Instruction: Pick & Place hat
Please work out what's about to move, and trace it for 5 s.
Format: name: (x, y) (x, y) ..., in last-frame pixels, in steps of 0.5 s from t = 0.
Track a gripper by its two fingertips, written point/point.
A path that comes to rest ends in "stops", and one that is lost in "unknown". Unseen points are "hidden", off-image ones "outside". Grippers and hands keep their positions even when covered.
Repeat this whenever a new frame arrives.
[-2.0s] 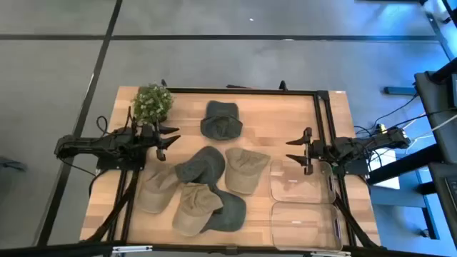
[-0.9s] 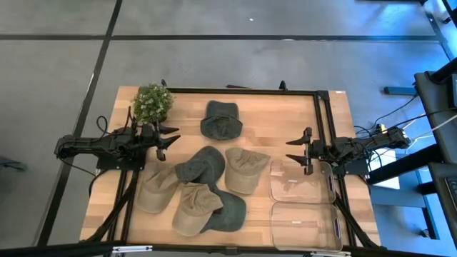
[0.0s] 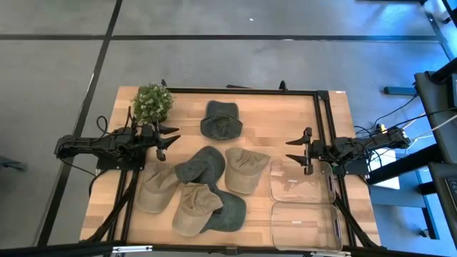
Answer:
tan baseball cap: (245, 169) (245, 169) (245, 169) (245, 169) (245, 169) (245, 169) (245, 169) (245, 169) (246, 167) (247, 164) (252, 153)
robot's right gripper: (286, 155)/(286, 143) (287, 156)/(285, 147) (296, 133)/(295, 125) (290, 123)/(295, 117) (265, 124)/(271, 120) (253, 126)/(258, 119) (252, 144)/(256, 136) (253, 156)/(257, 148) (254, 154)/(257, 149) (254, 149)/(255, 148) (251, 136)/(252, 135)

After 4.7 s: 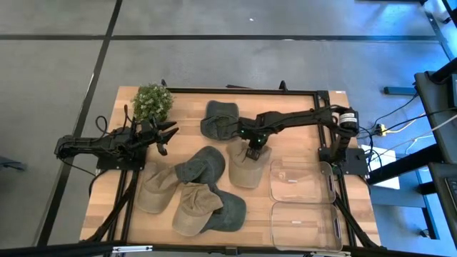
tan baseball cap: (248, 163) (253, 148) (259, 133) (298, 165) (289, 186) (283, 184) (293, 183) (303, 182) (312, 182) stops
robot's left gripper: (177, 123)/(179, 128) (177, 123)/(179, 128) (173, 117)/(176, 121) (172, 116)/(175, 120) (172, 116)/(175, 120) (173, 116)/(175, 120) (173, 116)/(176, 120) (170, 113)/(173, 117) stops
robot's right gripper: (253, 147)/(254, 146) (255, 131)/(255, 130) (278, 126)/(279, 125) (301, 164)/(302, 163) (305, 185)/(306, 184) (299, 185)/(300, 184) (312, 169)/(313, 168) (318, 178)/(319, 178) (317, 182)/(318, 182) (316, 181)/(317, 180) (329, 194)/(331, 194)

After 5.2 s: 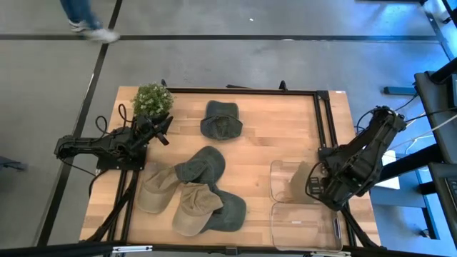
robot's right gripper: (328, 189)/(330, 189) (323, 179)/(326, 179) (323, 170)/(325, 170) (325, 172)/(328, 173) (322, 168)/(330, 168) (297, 163)/(299, 157) (285, 183)/(285, 175) (288, 186)/(288, 183) (301, 178)/(301, 178) (307, 173)/(307, 172) (294, 168)/(294, 168)

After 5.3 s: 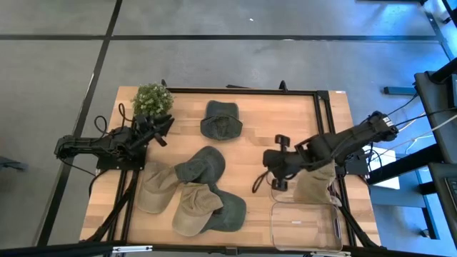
tan baseball cap: (195, 209) (195, 209) (195, 209) (195, 209) (195, 209) (195, 209) (195, 210) (195, 212) (195, 216) stops
dark green baseball cap: (223, 211) (223, 211) (223, 211) (223, 211) (223, 211) (223, 211) (223, 211) (223, 213) (224, 216) (224, 219) (224, 220)
robot's left gripper: (172, 116)/(175, 119) (175, 120)/(177, 124) (175, 119)/(176, 123) (187, 117)/(189, 123) (205, 124)/(206, 130) (213, 130)/(213, 136) (214, 136)/(213, 141) stops
robot's right gripper: (265, 163)/(265, 163) (263, 148)/(265, 140) (267, 140)/(270, 131) (262, 120)/(267, 112) (263, 114)/(269, 107) stops

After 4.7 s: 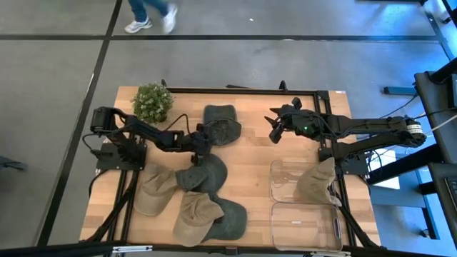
dark green baseball cap: (220, 126) (221, 126) (226, 124) (244, 131) (248, 131) (238, 148) (235, 156) (237, 155) (240, 155) (244, 153) (252, 148)
robot's left gripper: (213, 141)/(212, 146) (213, 139)/(212, 144) (222, 135)/(222, 135) (238, 131)/(238, 131) (245, 126)/(245, 126) (244, 134)/(244, 134) (237, 146)/(237, 146) stops
robot's right gripper: (265, 116)/(270, 109) (265, 116)/(270, 109) (263, 116)/(269, 110) (257, 129)/(260, 122) (256, 125)/(259, 113) (252, 132)/(252, 119) (245, 139)/(243, 128) (241, 143)/(237, 133) (247, 153)/(244, 145) (246, 151)/(244, 146) (247, 148)/(246, 147)

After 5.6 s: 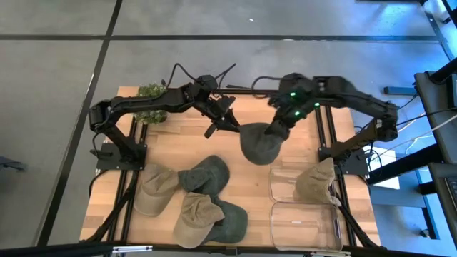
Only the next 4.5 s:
dark green baseball cap: (261, 142) (279, 170) (298, 198) (311, 224) (314, 231) (311, 229) (312, 228) (315, 228) stops
robot's left gripper: (241, 128)/(239, 131) (240, 123)/(239, 126) (247, 126)/(245, 130) (249, 134)/(247, 138) stops
robot's right gripper: (266, 134)/(267, 133) (287, 149)/(287, 148) (298, 195)/(299, 194) (304, 225)/(306, 225) (303, 230)/(305, 229) (301, 226)/(302, 226) (318, 233)/(319, 232) (325, 237)/(329, 236) (326, 232)/(330, 231) (326, 235)/(339, 231)

